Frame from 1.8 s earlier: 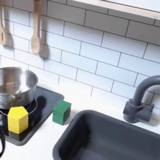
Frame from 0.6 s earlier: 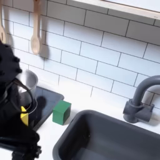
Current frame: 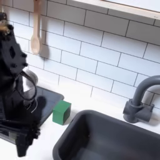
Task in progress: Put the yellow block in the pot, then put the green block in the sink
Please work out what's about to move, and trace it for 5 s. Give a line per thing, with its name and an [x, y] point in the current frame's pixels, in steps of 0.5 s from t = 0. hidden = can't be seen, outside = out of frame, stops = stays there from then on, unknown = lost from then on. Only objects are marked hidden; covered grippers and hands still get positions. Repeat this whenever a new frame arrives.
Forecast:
yellow pentagonal block: hidden [18, 120] [18, 120] [18, 120] [18, 120] [18, 120] [19, 120] [18, 122] [19, 114] [20, 93] [13, 79]
gripper: [7, 142] outside outside [5, 126] [10, 123] [18, 117] [20, 119] [19, 124] [20, 119] [24, 95] [15, 81]

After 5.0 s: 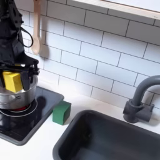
yellow pentagonal block: [13, 79] [5, 76] [1, 73] [5, 72] [9, 78] [11, 83] [14, 92] stops
gripper: [15, 81] [0, 77] outside [7, 73] [11, 80] [13, 83] [13, 85] [15, 82] [22, 75] [41, 80] [49, 88]

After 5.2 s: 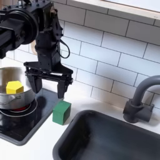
green block: [62, 113] [62, 113] [62, 113] [62, 113] [62, 113] [61, 113] [60, 111] [61, 107] [77, 112] [94, 124] [102, 137]
gripper: [50, 88] [57, 94] [59, 101] [61, 107] [60, 114] [58, 116] [57, 116] [58, 109] [75, 115] [91, 125] [100, 140]

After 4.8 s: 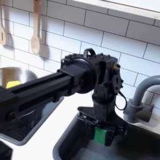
green block: [102, 132] [101, 144] [101, 156] stops
gripper: [98, 134] [98, 147] [97, 159] outside outside [100, 148] [99, 130] [83, 117] [55, 104] [25, 95] [6, 92]

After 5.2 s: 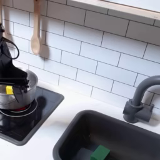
gripper: [6, 92] [7, 92] [1, 87] outside [5, 71] [7, 60] [14, 50] [11, 51] [14, 48] [11, 51] [14, 49]

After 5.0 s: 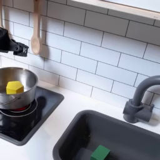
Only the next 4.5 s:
gripper: [14, 49] [16, 42] [26, 36] [27, 36] [32, 33] [32, 32] [36, 33] stops

